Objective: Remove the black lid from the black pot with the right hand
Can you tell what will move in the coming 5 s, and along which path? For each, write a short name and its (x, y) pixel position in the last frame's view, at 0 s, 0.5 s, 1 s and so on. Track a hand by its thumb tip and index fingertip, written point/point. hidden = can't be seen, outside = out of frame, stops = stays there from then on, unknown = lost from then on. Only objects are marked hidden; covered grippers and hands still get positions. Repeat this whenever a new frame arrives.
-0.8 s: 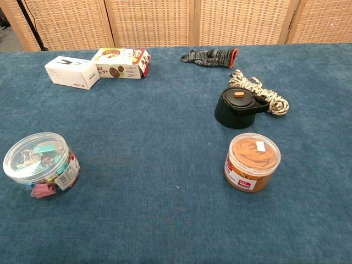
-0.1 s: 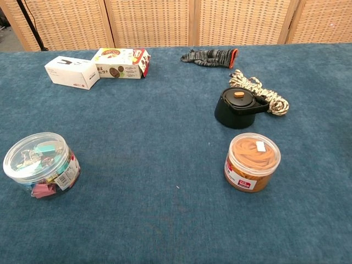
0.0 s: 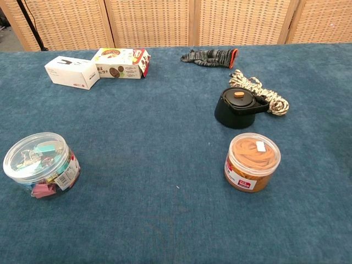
black lid with orange knob: (239, 98) (239, 98) (239, 98) (239, 98) (239, 98) (239, 98) (239, 98) (238, 97) (234, 87) (257, 68) (308, 96)
five-fingered robot hand: outside (274, 70)/(256, 61) (252, 81)/(240, 70) (241, 89)/(233, 75) (237, 95)/(231, 82) (236, 97)/(232, 87) (239, 97)/(234, 90) (238, 97)/(233, 91) (234, 87)/(230, 79) (259, 68)/(254, 59) (309, 95)/(305, 86)

